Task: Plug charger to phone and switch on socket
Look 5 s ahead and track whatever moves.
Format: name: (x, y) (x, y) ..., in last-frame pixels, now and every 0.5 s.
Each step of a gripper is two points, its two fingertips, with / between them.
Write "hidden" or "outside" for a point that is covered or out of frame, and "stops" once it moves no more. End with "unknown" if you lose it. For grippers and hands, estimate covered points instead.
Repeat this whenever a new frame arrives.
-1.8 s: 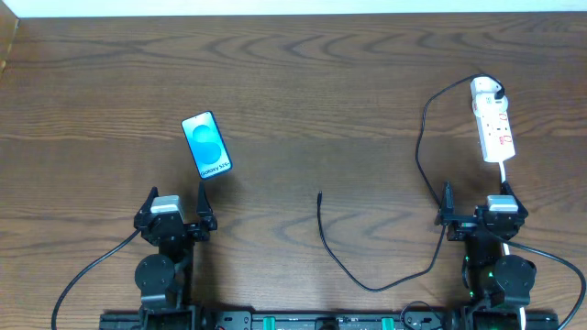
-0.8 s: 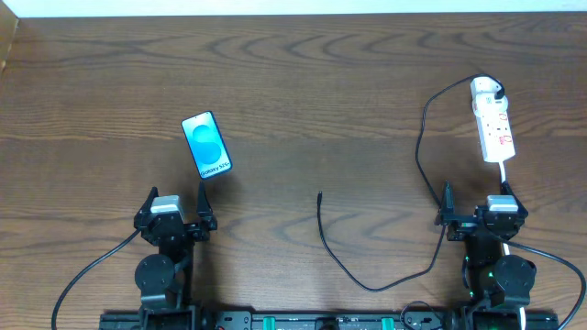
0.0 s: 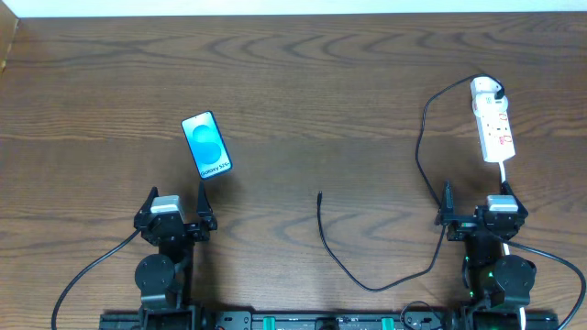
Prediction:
robot's left gripper: (158, 188)/(201, 185) (158, 188)/(201, 185) (158, 188)/(201, 185) (158, 188)/(201, 185) (158, 188)/(201, 185) (158, 188)/(201, 185) (158, 188)/(201, 185) (158, 188)/(201, 185) (150, 174)/(194, 170) (147, 152)/(191, 146) (145, 133)/(190, 128)

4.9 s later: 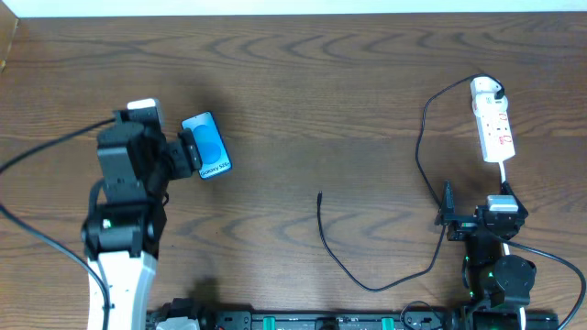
robot's left gripper: (146, 137)/(190, 131) (149, 126)/(191, 118) (153, 117)/(194, 106) (177, 116)/(188, 112) (169, 130)/(210, 116) (174, 130)/(213, 114) (174, 131)/(214, 115) (177, 134)/(215, 118) (182, 138)/(218, 123) (182, 140)/(219, 125) (184, 145)/(220, 130)

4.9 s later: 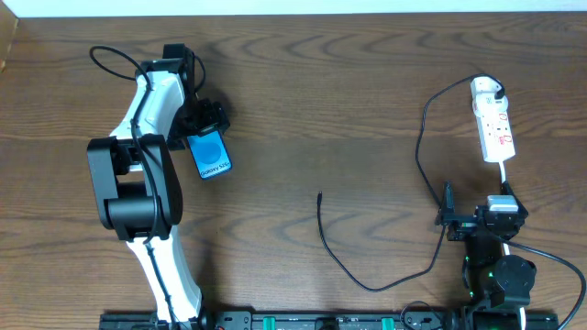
robot's left gripper: (184, 144)/(220, 130) (185, 147)/(220, 133) (185, 148)/(220, 134) (185, 153)/(221, 140) (187, 153)/(222, 139) stops

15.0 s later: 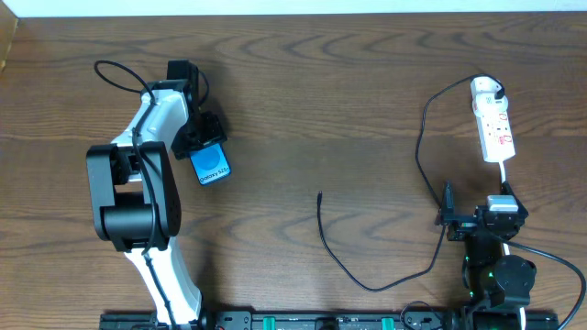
blue-screen smartphone: (205, 153) (207, 153) (207, 153) (207, 153) (207, 153) (207, 153) (208, 153) (214, 142) (227, 125) (255, 115) (269, 110)
robot's left gripper: (190, 152)/(216, 142) (187, 156)/(221, 143) (190, 162)/(224, 149) (191, 162)/(224, 148) (194, 160)/(221, 148) (195, 158)/(220, 148) (195, 159)/(220, 148) (193, 143)/(219, 132) (226, 127)/(246, 108) (260, 125)/(266, 94) (271, 122)/(272, 88)

